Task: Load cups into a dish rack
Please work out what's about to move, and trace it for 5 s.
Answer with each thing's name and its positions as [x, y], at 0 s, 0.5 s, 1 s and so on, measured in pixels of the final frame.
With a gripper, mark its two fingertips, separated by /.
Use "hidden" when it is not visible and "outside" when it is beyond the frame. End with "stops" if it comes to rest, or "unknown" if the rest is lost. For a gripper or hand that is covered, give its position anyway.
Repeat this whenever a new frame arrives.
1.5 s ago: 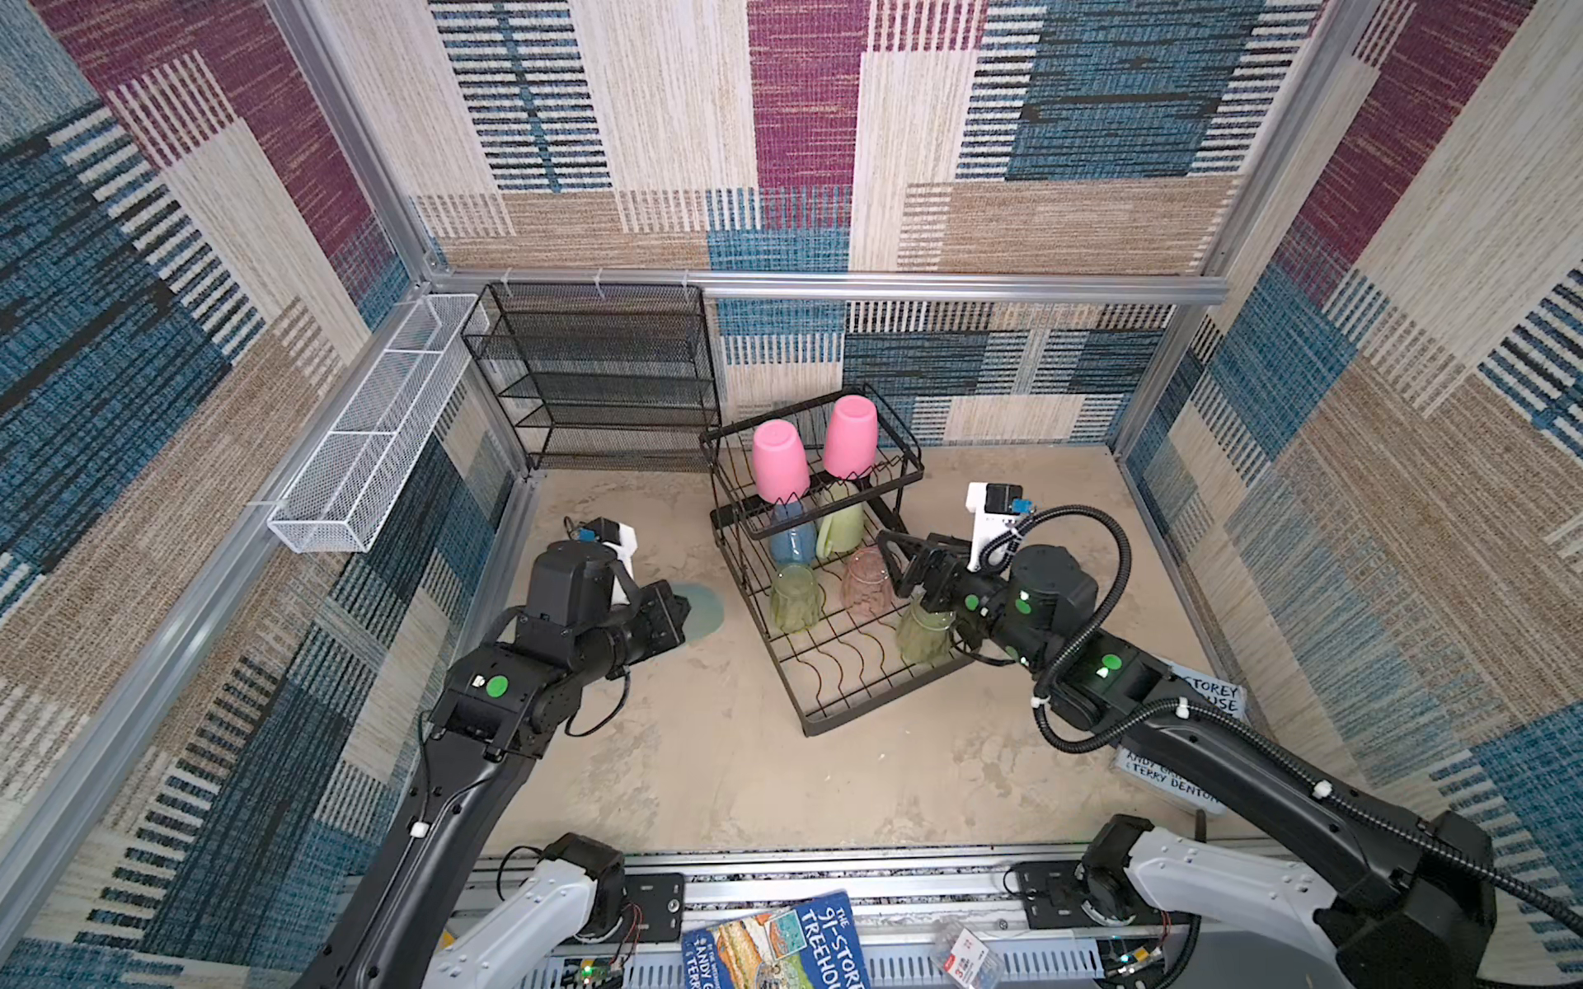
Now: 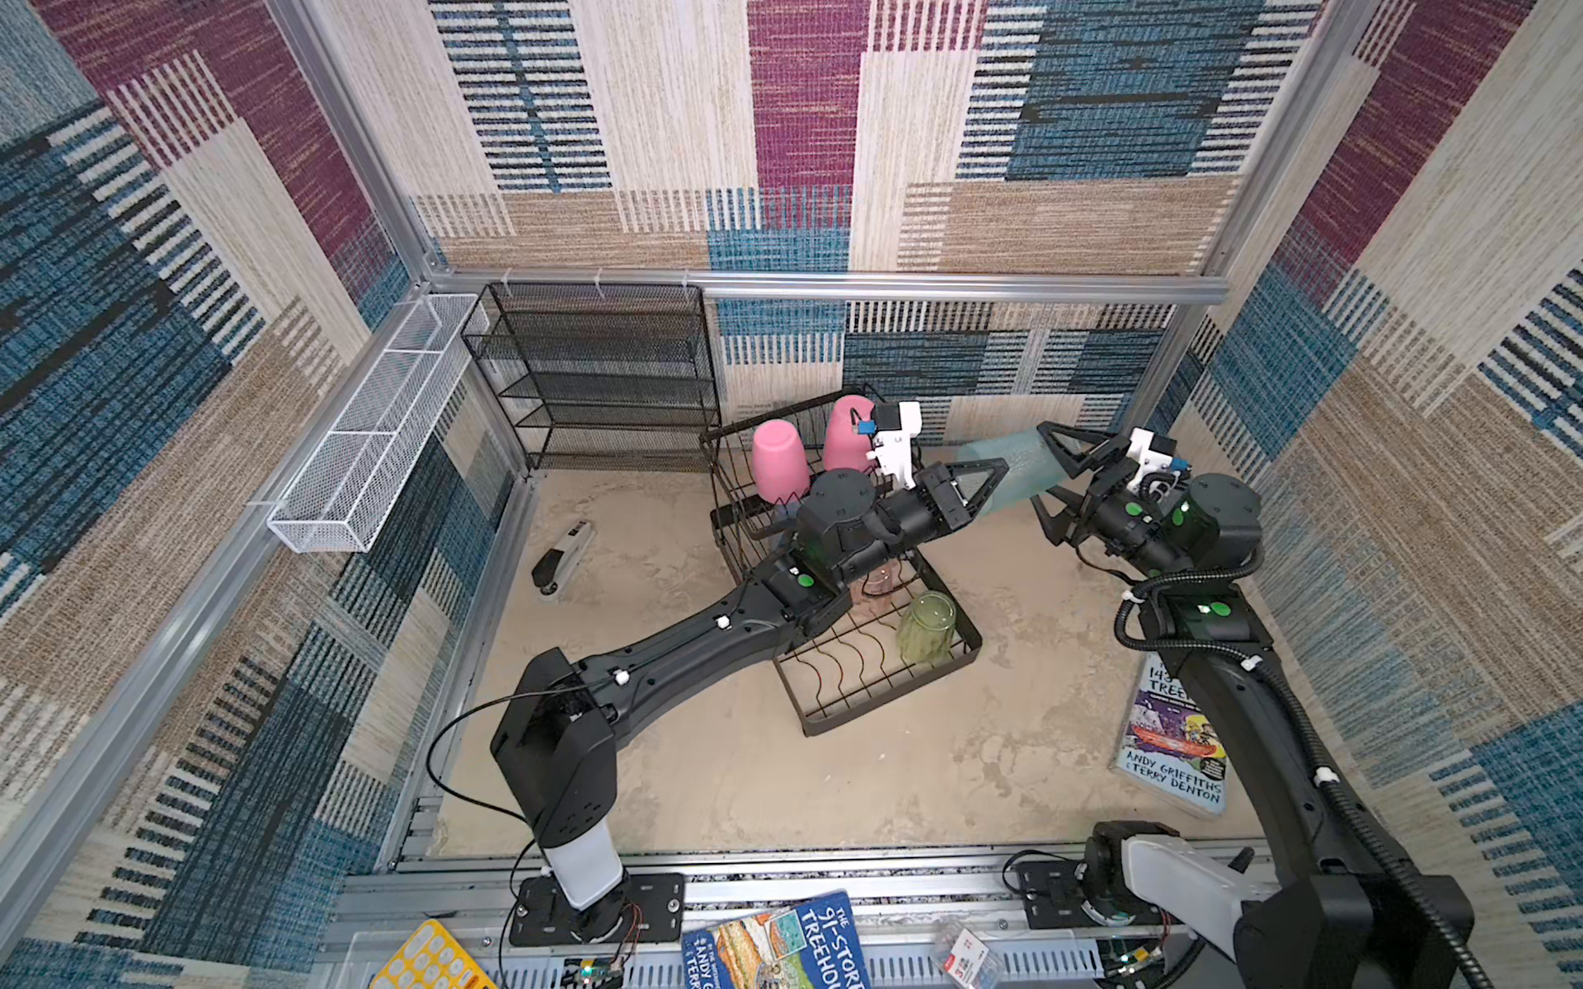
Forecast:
translucent teal cup: [1009, 467] [1029, 475] [1048, 482] [1029, 518] [949, 577] [864, 633] [844, 645] stops
robot's left gripper: [1003, 465]/[1005, 464] [1031, 473]/[1032, 472] [1017, 482]/[1031, 475] [920, 508]/[945, 501] [759, 542]/[791, 535] [654, 566]/[701, 549] [620, 590]/[666, 567] [612, 595]/[657, 571] [605, 597]/[650, 572] [580, 593]/[645, 560] [541, 598]/[605, 562]
robot's right gripper: [1040, 426]/[1025, 477] [1050, 427]/[1039, 465] [1067, 429]/[1068, 463] [1032, 469]/[1058, 486] [918, 556]/[960, 551] [841, 621]/[886, 601] [818, 635]/[860, 611] [810, 637]/[851, 614] [801, 641]/[854, 611] [835, 588]/[900, 554] [1050, 533]/[1121, 548]

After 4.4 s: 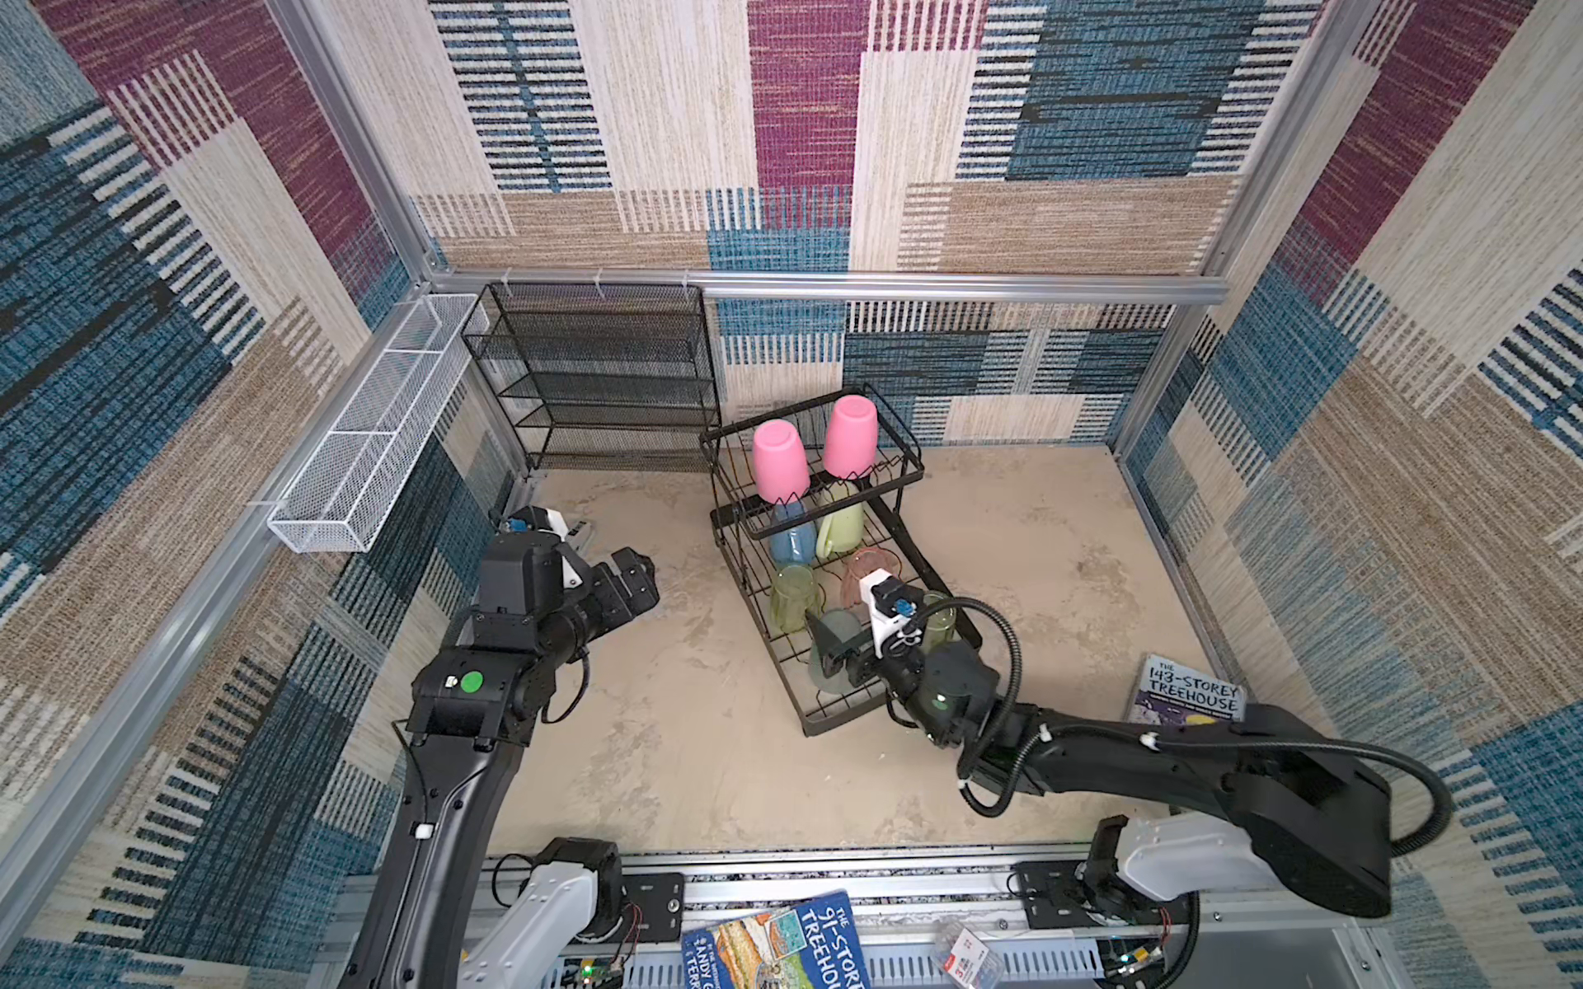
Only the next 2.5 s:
robot's left gripper: [586, 598]/[650, 564] [543, 593]/[610, 558] [547, 625]/[608, 599] [594, 612]/[653, 605] [599, 595]/[658, 591] [599, 594]/[658, 590]
robot's right gripper: [809, 611]/[871, 576] [1045, 517]/[1119, 530] [1040, 576]/[1107, 589] [1031, 576]/[1097, 584] stops

